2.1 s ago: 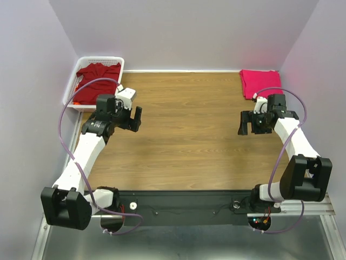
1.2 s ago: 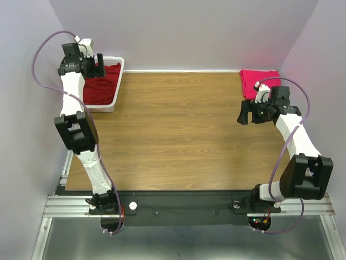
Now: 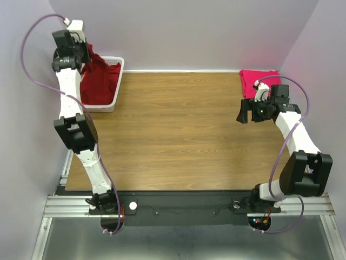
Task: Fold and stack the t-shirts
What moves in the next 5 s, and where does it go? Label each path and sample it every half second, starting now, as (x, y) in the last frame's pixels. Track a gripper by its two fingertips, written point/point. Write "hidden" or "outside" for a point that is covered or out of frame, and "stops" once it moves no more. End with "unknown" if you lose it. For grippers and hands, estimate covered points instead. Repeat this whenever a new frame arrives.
dark red t-shirt: (98, 81) (112, 51) (175, 68) (201, 153) (201, 153) (198, 148) (193, 142) stops
robot's left gripper: (87, 54)/(87, 54) (125, 12)/(125, 12) (144, 8)/(144, 8) (112, 111)/(125, 112) (143, 124)/(151, 131) (137, 130)/(139, 130) (170, 112)/(174, 120) (191, 133)/(190, 140) (197, 139)/(194, 146) (196, 143)/(194, 146) (196, 141)/(196, 141)
robot's right gripper: (238, 119)/(252, 117) (238, 114)/(252, 112) (239, 112)/(253, 110) (241, 128)/(255, 122) (245, 163)/(252, 159) (248, 140)/(249, 140) (249, 135)/(256, 133) (252, 153)/(258, 153) (252, 156)/(258, 156) stops

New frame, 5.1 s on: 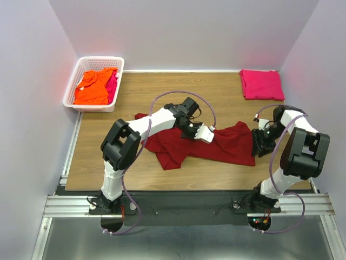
dark red t-shirt: (193, 142) (192, 139) (187, 137) (182, 136) (178, 134) (179, 134) (179, 132) (180, 128) (183, 130) (185, 131) (188, 132)
robot's left gripper: (196, 140)/(196, 140) (166, 92)/(166, 92) (137, 88)/(137, 88) (138, 91)/(138, 91) (139, 91)/(139, 91) (138, 92)/(138, 92) (138, 88)/(138, 88) (131, 89)/(131, 89) (127, 95)/(127, 95) (136, 89)/(136, 89) (138, 93)/(138, 93)
robot's right gripper: (252, 156)/(258, 157) (256, 149)/(263, 148) (255, 144)/(260, 144) (235, 164)/(240, 160) (236, 166)/(237, 165) (231, 148)/(231, 148) (245, 136)/(245, 136) (253, 129)/(253, 129) (262, 149)/(262, 149) (251, 134)/(252, 134) (255, 128)/(259, 126)

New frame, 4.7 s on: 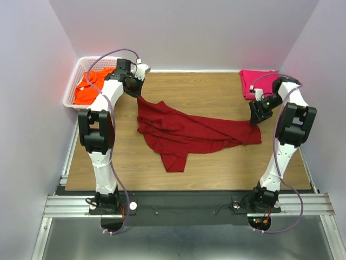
dark red t-shirt: (188, 132) (188, 132) (188, 132) (188, 132) (188, 132) (189, 120) (185, 99) (190, 94) (190, 108) (195, 153) (195, 173)
robot's left gripper: (140, 95)/(140, 95) (138, 93)/(138, 93) (138, 94)/(138, 94) (138, 94)/(138, 94) (138, 96)/(138, 96) (132, 85)/(132, 85) (115, 38)/(115, 38) (90, 23)/(90, 23) (22, 59)/(22, 59) outside (116, 115)/(116, 115)
robot's right gripper: (251, 125)/(256, 124) (248, 141)/(252, 138) (244, 144)/(248, 141) (241, 146)/(244, 144) (246, 143)/(246, 143) (253, 113)/(253, 113) (272, 70)/(272, 70) (302, 44)/(302, 44) outside outside (270, 107)/(270, 107)

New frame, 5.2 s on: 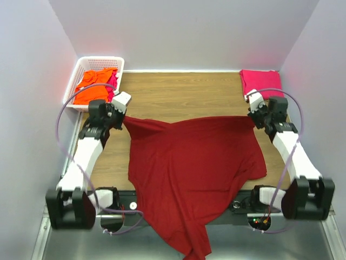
dark red t-shirt: (189, 170) (188, 153) (186, 142) (187, 144) (190, 154) (190, 155) (190, 155) (190, 155) (190, 155) (189, 153) (185, 146)
robot's left gripper: (123, 116)/(123, 116) (125, 88)/(125, 88) (125, 86)/(125, 86) (132, 92)/(132, 92) (141, 135)/(141, 135) (143, 143)/(143, 143) (148, 147)/(148, 147) (145, 147)/(148, 152) (138, 112)/(141, 114) (135, 122)/(135, 123) (131, 109)/(133, 110)
robot's right gripper: (256, 116)/(256, 116) (248, 97)/(248, 97) (246, 89)/(246, 89) (254, 88)/(254, 88) (253, 104)/(253, 104) (254, 111)/(254, 111) (256, 113)/(256, 113) (260, 119)/(263, 115) (245, 107)/(246, 105) (240, 115)/(241, 114) (237, 110)/(240, 108)

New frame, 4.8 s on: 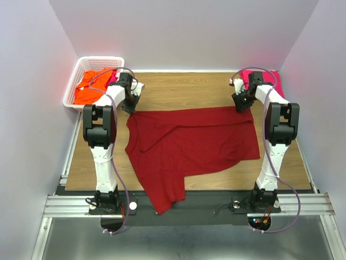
robot's left gripper: (132, 114)/(132, 114) (134, 102)/(137, 104) (136, 142)/(139, 144) (137, 141)/(141, 144) (139, 144)/(143, 146) (143, 146)/(143, 146) (141, 141)/(141, 141) (139, 140)/(139, 140) (141, 139)/(141, 139) stops
robot's right gripper: (239, 112)/(241, 110) (231, 106)/(234, 104) (172, 103)/(174, 101) (159, 120)/(161, 118) (157, 121)/(159, 118) (158, 124)/(158, 124) (159, 120)/(159, 120) (159, 117)/(161, 114) (156, 125)/(159, 121) (156, 124)/(160, 121) (158, 125)/(158, 124)

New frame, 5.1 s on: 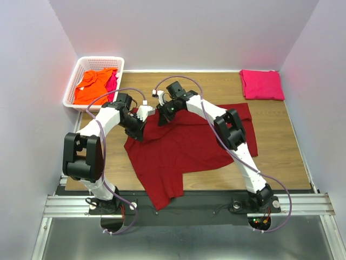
dark red t-shirt: (184, 144) (184, 144) (184, 144) (184, 144) (184, 144) (184, 144) (183, 143) (183, 139) (180, 134) stops
robot's left gripper: (143, 140)/(143, 140) (141, 141)/(141, 141) (142, 144)/(142, 144) (142, 148)/(142, 148) (143, 147)/(145, 149) (167, 132)/(169, 135) (152, 118)/(154, 120) (134, 114)/(136, 115) (132, 106)/(135, 108) (137, 125)/(141, 126) (140, 125)/(144, 127)
robot's right gripper: (158, 125)/(158, 125) (161, 115)/(161, 115) (166, 123)/(166, 123) (168, 128)/(168, 128) (175, 141)/(176, 139) (212, 113)/(213, 113) (226, 112)/(228, 112) (226, 107)/(228, 106) (232, 100)/(236, 98) (238, 125)/(242, 124) (242, 128)/(245, 127)

